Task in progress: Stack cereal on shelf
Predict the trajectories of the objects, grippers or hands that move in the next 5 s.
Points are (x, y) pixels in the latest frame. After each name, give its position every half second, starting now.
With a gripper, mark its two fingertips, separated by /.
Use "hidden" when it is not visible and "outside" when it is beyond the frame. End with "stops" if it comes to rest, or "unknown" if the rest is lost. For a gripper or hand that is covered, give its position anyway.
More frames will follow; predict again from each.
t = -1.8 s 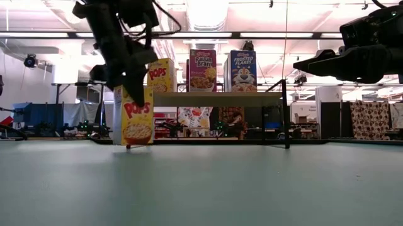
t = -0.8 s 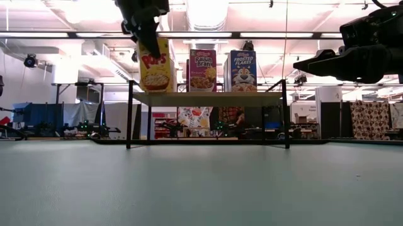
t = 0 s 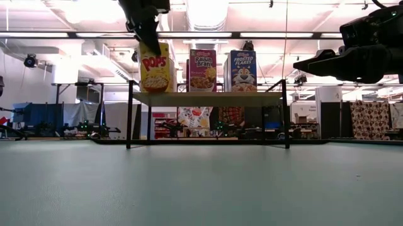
yellow Pops cereal box: (154, 68) (156, 69) (156, 70) (156, 70) (157, 71) (158, 72) stops
robot's left gripper: (157, 56)/(159, 56) (159, 65)/(160, 65) (160, 66)/(160, 67) (163, 66)/(161, 67) (163, 62)/(160, 64) (163, 57)/(161, 59) (161, 51)/(160, 53) (158, 44)/(158, 44) (161, 39)/(163, 38) (165, 31)/(167, 28) (159, 21)/(163, 17)

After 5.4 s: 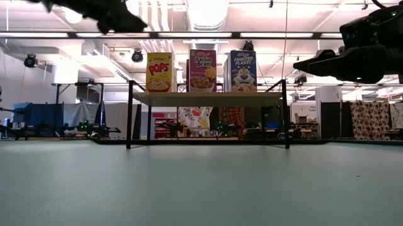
robot's left gripper: (144, 29)/(148, 25) (119, 47)/(122, 41) (103, 54)/(105, 48) (105, 67)/(107, 62) (107, 75)/(110, 69) stops
robot's right gripper: (309, 58)/(295, 58) (309, 58)/(295, 58) (309, 58)/(295, 58) (308, 60)/(295, 60) (308, 60)/(295, 60) (308, 60)/(295, 60) (308, 60)/(295, 60) (308, 60)/(295, 60) (314, 42)/(303, 40) (325, 20)/(316, 19) (326, 19)/(317, 18)

